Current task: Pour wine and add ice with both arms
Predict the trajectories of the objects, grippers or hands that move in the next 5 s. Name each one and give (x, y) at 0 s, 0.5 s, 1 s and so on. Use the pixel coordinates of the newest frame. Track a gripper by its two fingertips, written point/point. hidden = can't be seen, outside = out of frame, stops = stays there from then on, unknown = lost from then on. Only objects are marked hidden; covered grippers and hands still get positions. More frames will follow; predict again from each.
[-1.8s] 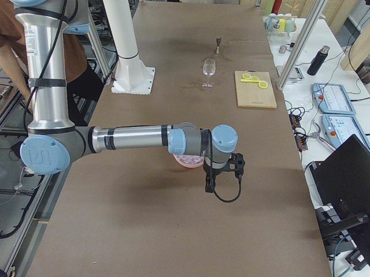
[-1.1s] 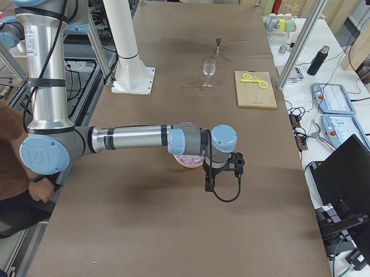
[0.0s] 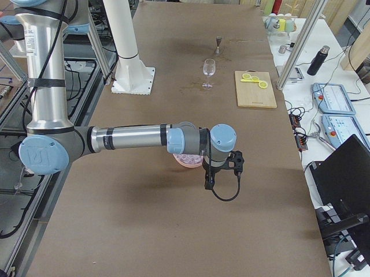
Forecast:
robot's left gripper: outside outside (211, 2)/(212, 6) (205, 11)/(207, 16) (201, 21)/(204, 27) (200, 32)/(203, 38) (202, 39)/(205, 45) (204, 43)/(208, 50) (209, 41)/(213, 47) (212, 43)/(216, 49) (213, 43)/(218, 50)
robot's right gripper: (208, 166)/(207, 186) (208, 165)/(207, 185) (208, 165)/(207, 185) (209, 163)/(209, 182) (210, 163)/(211, 182) (212, 165)/(209, 183) (212, 163)/(210, 182) (214, 160)/(212, 178) stops

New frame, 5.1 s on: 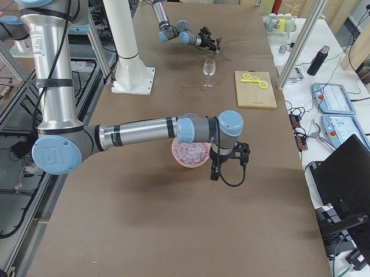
steel jigger: (218, 45) (218, 45) (218, 45) (219, 44) (220, 42) (221, 41) (222, 35) (223, 31) (223, 31) (223, 33) (221, 35)
robot's left gripper: (213, 43)/(218, 50) (214, 43)/(219, 50) (216, 43)/(220, 49) (217, 42)/(221, 48) (219, 45)/(221, 47) (221, 44)/(222, 45) (225, 36)/(226, 37) (226, 33)/(227, 35) (227, 34)/(228, 36) (226, 37)/(227, 38) (225, 38)/(226, 39)

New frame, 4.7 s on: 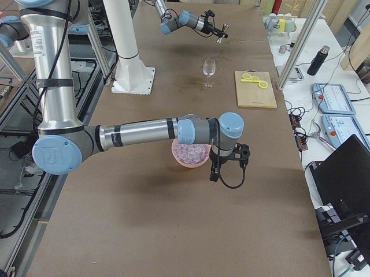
steel jigger: (223, 33) (220, 36) (217, 38) (213, 41) (210, 43) (205, 45) (202, 46) (200, 47) stops
robot's left gripper: (225, 38)/(226, 39) (225, 38)/(225, 39) (222, 40)/(222, 41) (216, 47)/(216, 48) (214, 49)/(213, 50) (208, 51)/(207, 52) (206, 52)/(205, 54) (203, 54)/(202, 55) (201, 55)/(199, 56) stops

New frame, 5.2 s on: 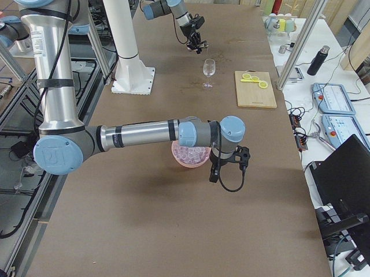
steel jigger: (198, 46) (201, 45) (201, 44) (202, 42) (203, 41) (205, 40) (206, 38) (206, 36) (209, 33) (215, 26) (221, 19)
robot's left gripper: (200, 53)/(198, 55) (202, 52)/(201, 54) (201, 50)/(200, 52) (200, 47)/(199, 49) (203, 46)/(201, 48) (205, 45)/(203, 47) (205, 44)/(203, 46) (204, 44)/(203, 46) (209, 40)/(208, 42) (217, 33)/(216, 35) (224, 26)/(224, 27)

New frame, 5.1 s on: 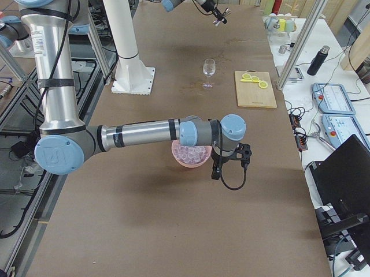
steel jigger: (222, 17) (222, 25) (222, 32) (222, 39) (223, 40) (222, 42) (221, 45) (221, 46) stops
robot's left gripper: (224, 24)/(225, 25) (224, 26)/(225, 27) (222, 36)/(223, 37) (224, 41)/(225, 43) (226, 42)/(227, 43) (225, 44)/(226, 45) (224, 46)/(225, 47) (223, 48)/(224, 49) stops

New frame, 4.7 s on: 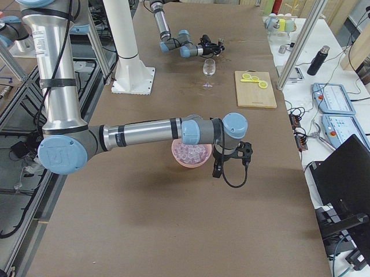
robot's left gripper: (222, 49)/(223, 50) (221, 49)/(222, 51) (220, 49)/(222, 51) (218, 47)/(223, 53) (217, 44)/(222, 51) (216, 41)/(221, 48) (215, 37)/(220, 44) (214, 28)/(218, 37) (216, 22)/(217, 32) (217, 14)/(216, 24) (225, 5)/(223, 13)
robot's right gripper: (217, 157)/(215, 175) (217, 157)/(215, 175) (217, 156)/(215, 174) (217, 156)/(215, 174) (217, 156)/(215, 174) (217, 156)/(215, 174) (217, 156)/(215, 174) (219, 152)/(217, 170) (221, 140)/(220, 158) (216, 127)/(216, 144) (206, 129)/(206, 145)

